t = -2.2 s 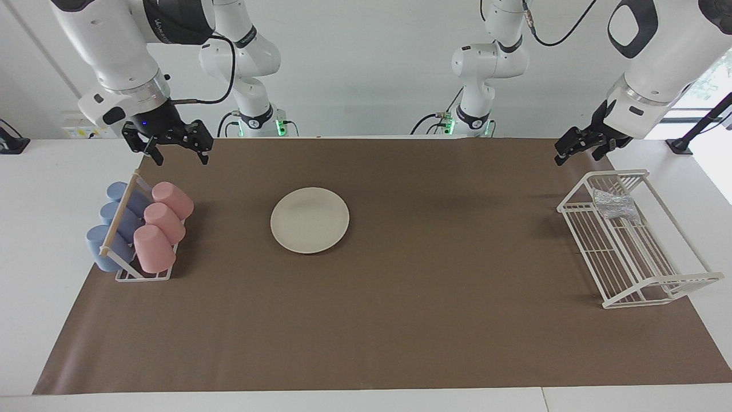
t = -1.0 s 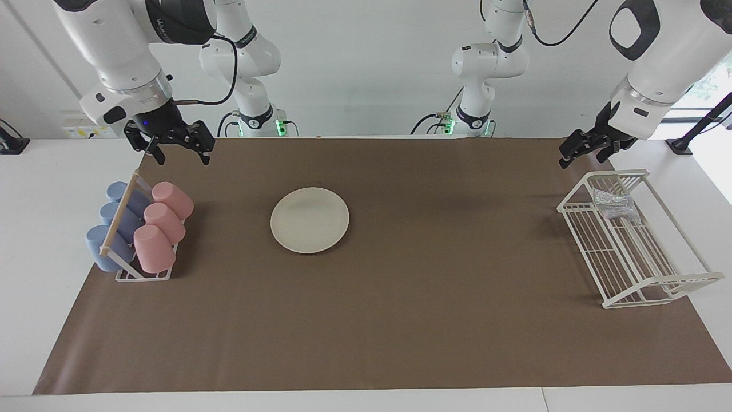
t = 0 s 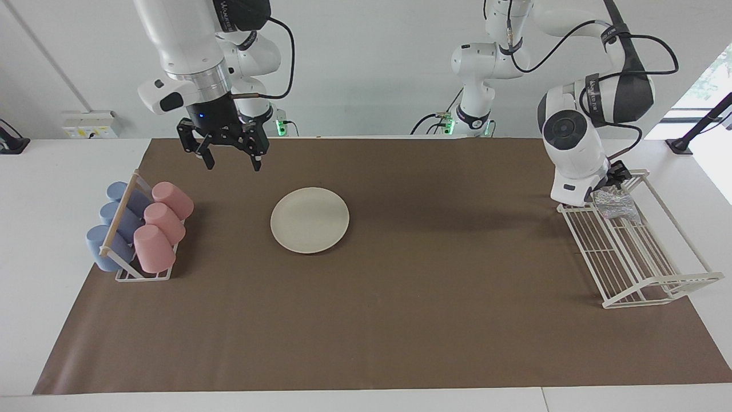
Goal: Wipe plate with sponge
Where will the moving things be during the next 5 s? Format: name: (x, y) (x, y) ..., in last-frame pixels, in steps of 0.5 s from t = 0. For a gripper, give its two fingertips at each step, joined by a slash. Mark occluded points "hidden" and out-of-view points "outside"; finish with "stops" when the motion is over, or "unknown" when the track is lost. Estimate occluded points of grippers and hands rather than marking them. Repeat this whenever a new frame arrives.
silver mesh sponge: (615, 205) (615, 205) (615, 205) (617, 205) (618, 205) (612, 200) (582, 181) (542, 159) (506, 149) (471, 140) (448, 134)
robot's left gripper: (580, 202)/(617, 186) (583, 208)/(618, 191) (589, 210)/(624, 192) (596, 210)/(621, 197) (609, 204)/(610, 204) (607, 198)/(608, 197) (581, 166)/(582, 165) (546, 151)/(547, 151) (508, 137)/(508, 138) (477, 130)/(477, 130) (456, 126)/(456, 127)
robot's right gripper: (214, 167)/(257, 169) (252, 148)/(286, 162) (276, 138)/(305, 157) (287, 134)/(312, 155) (296, 130)/(319, 152) (303, 126)/(322, 150) (316, 120)/(328, 147) (342, 114)/(348, 140) (369, 112)/(373, 137) (391, 118)/(397, 140) (407, 115)/(416, 135)

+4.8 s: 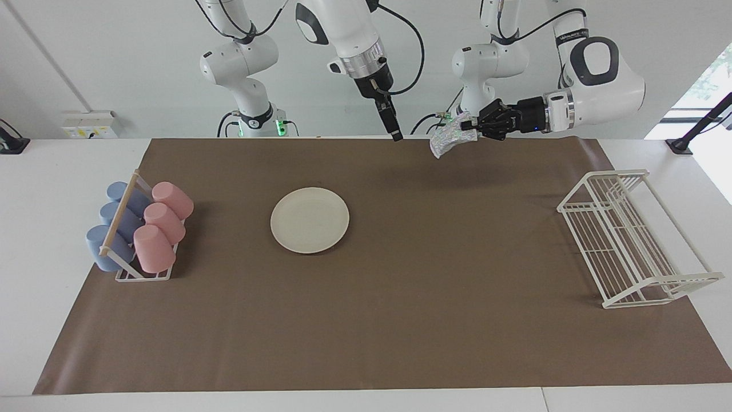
silver mesh sponge: (453, 135) (440, 133) (435, 133) (436, 134) (435, 134) (434, 134) (400, 150) (360, 180) (332, 202) (315, 210) (307, 212)
robot's left gripper: (460, 126)/(460, 127) (451, 125)/(451, 126) (447, 124)/(447, 125) (446, 125)/(446, 126) (444, 124)/(444, 125) (445, 118)/(446, 130) (456, 121)/(462, 142) (486, 137)/(500, 154) (509, 147)/(529, 159) stops
robot's right gripper: (399, 116)/(406, 136) (411, 116)/(421, 135) (418, 121)/(428, 139) (423, 126)/(431, 138) (427, 134)/(428, 135) (427, 134)/(428, 136) (391, 155)/(392, 156) (336, 201)/(337, 202) (322, 209)/(323, 211) (303, 216)/(305, 217) (294, 219)/(296, 220)

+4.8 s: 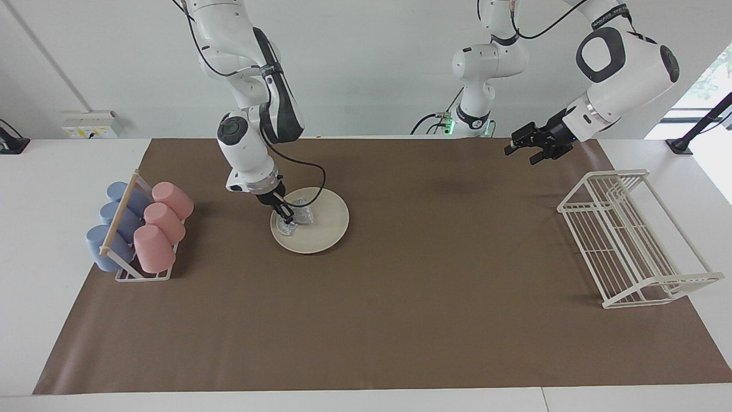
silver mesh sponge: (294, 216) (328, 206) (315, 213) (312, 214) (328, 209) (341, 187) (367, 160) (402, 142) (406, 145) stops
robot's left gripper: (508, 152)/(531, 161) (509, 153)/(532, 162) (508, 154)/(531, 161) (508, 154)/(531, 161) (508, 154)/(531, 161) (509, 155)/(532, 162) (501, 153)/(520, 161) (486, 134)/(495, 148) (449, 119)/(456, 141) (419, 127)/(428, 149) (414, 135)/(419, 145)
robot's right gripper: (288, 221)/(290, 222) (321, 210)/(322, 211) (304, 218)/(305, 219) (297, 221)/(298, 222) (328, 210)/(329, 211) (339, 188)/(341, 189) (362, 141)/(363, 143) (398, 146)/(399, 148) stops

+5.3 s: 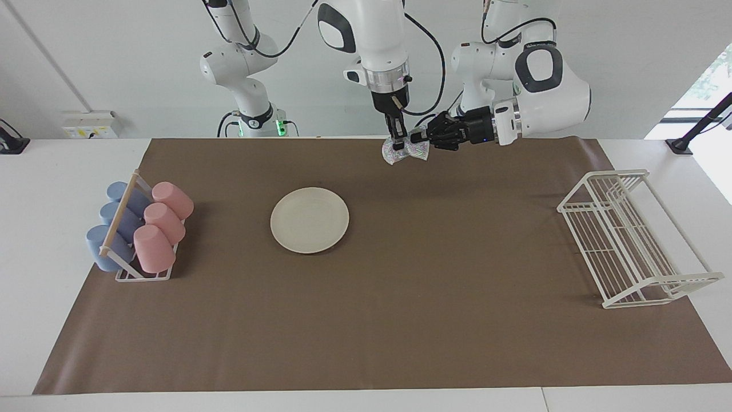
silver mesh sponge: (406, 148) (407, 150) (423, 162) (473, 178) (522, 181) (546, 181) (602, 168) (627, 183) (621, 210) (622, 213) (627, 216)
robot's left gripper: (415, 139)/(416, 140) (417, 140)/(417, 141) (430, 154)/(431, 155) (475, 170)/(476, 170) (522, 172)/(524, 172) (562, 165)/(565, 164) (604, 160)/(607, 159) (617, 186)/(620, 184) (611, 203)/(614, 202) (614, 208)/(616, 207) (614, 212)/(616, 211)
robot's right gripper: (399, 147)/(399, 149) (385, 140)/(392, 156) (286, 139)/(311, 160) (214, 153)/(248, 164) (193, 159)/(231, 161) (163, 160)/(202, 160) (153, 158)/(192, 157) (148, 162)/(188, 161) (142, 160)/(186, 163) (151, 160)/(192, 162) (150, 160)/(192, 162)

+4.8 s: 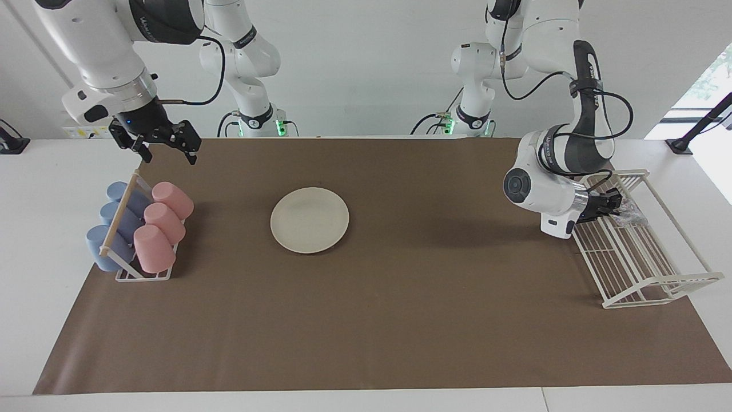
robot's left gripper: (614, 212)/(616, 211) (615, 213)/(617, 212) (612, 214)/(615, 212) (596, 221)/(626, 204) (591, 221)/(624, 202) (586, 202)/(622, 182) (580, 158)/(613, 142) (550, 153)/(579, 143) (554, 163)/(584, 153) (548, 158)/(581, 150) (552, 164)/(586, 160)

